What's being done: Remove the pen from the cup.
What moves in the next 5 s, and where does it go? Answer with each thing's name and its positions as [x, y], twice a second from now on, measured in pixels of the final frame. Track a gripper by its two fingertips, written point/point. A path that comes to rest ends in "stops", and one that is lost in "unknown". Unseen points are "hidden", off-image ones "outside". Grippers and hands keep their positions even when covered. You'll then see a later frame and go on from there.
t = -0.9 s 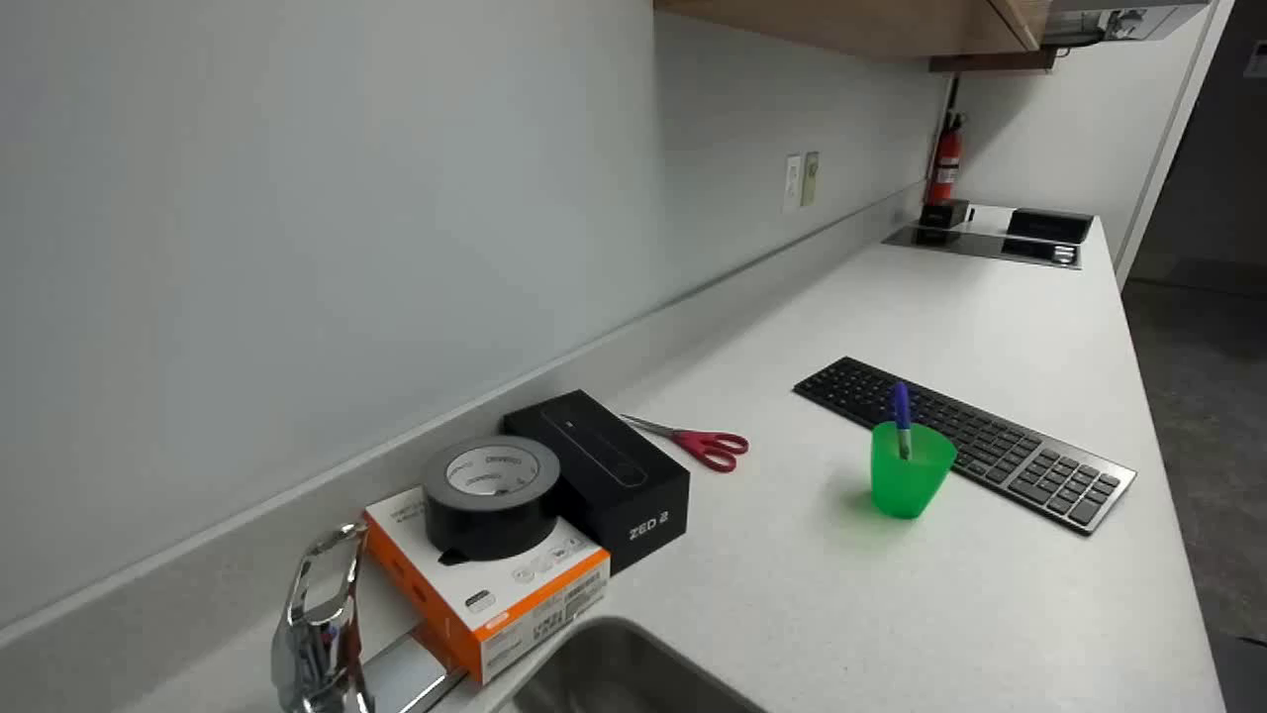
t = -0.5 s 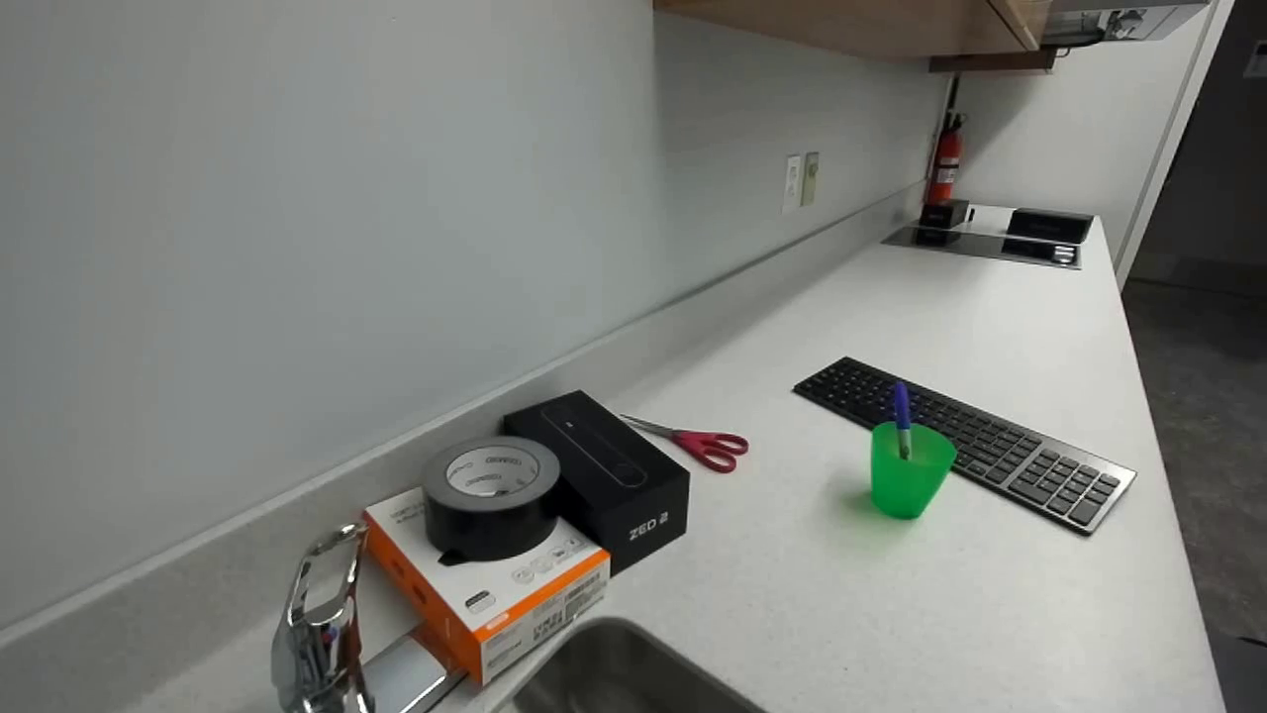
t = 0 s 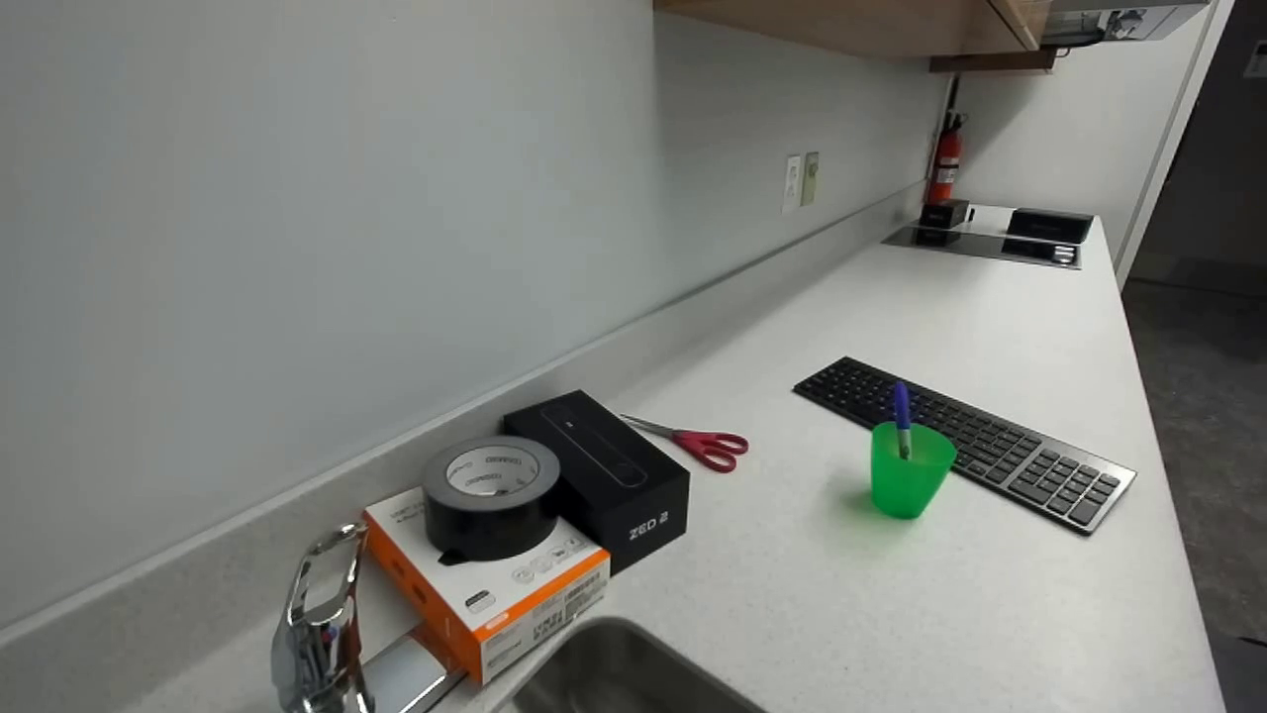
black robot gripper: outside outside outside [1218, 353]/[1253, 310] [1130, 335]/[1184, 295] [1024, 339]/[1093, 307] [927, 376]/[1008, 360] [897, 405]/[982, 391] [883, 398]/[966, 388] [877, 411]/[964, 401] [889, 390]/[951, 381]

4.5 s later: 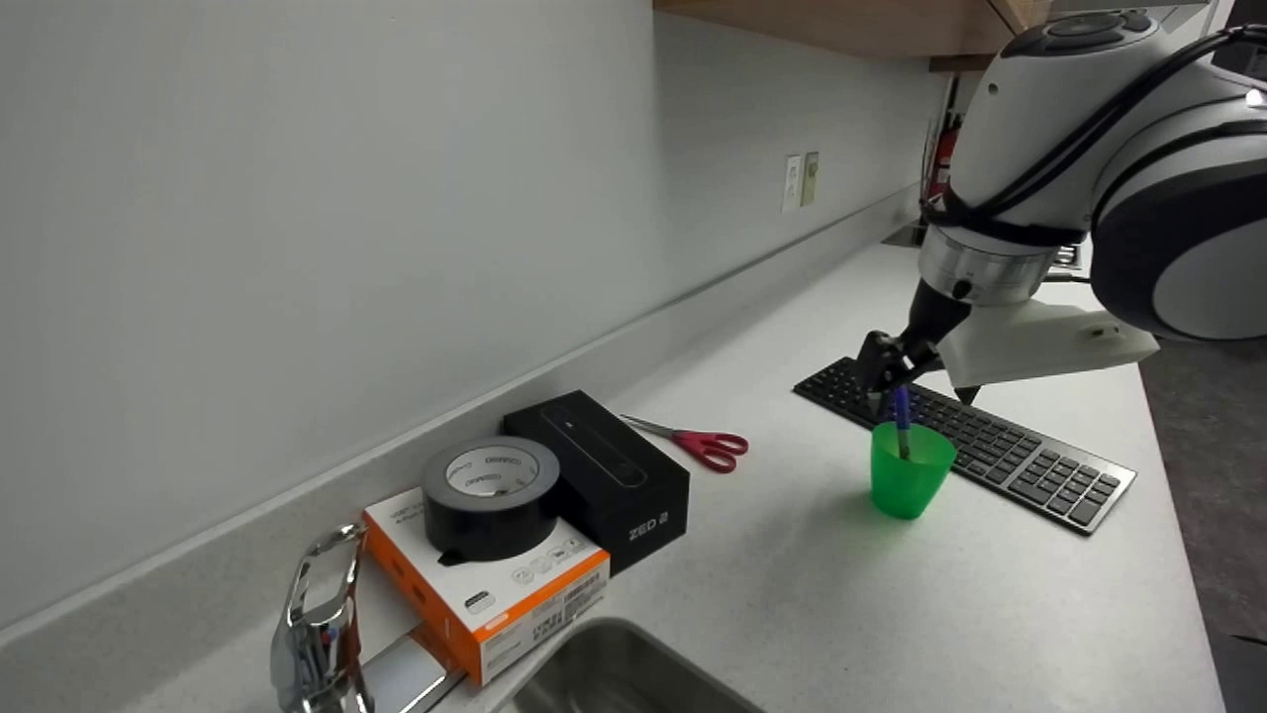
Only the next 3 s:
gray pen with blue cap: [903, 444] [911, 428] [919, 412] [931, 420] [932, 509] [893, 609] [829, 630]
black robot gripper: [877, 412]/[964, 402] [890, 389]/[950, 380] [904, 366]/[936, 358] [912, 363]/[929, 353] [892, 441]/[913, 429] [843, 535]/[871, 520] [790, 530]/[840, 510]

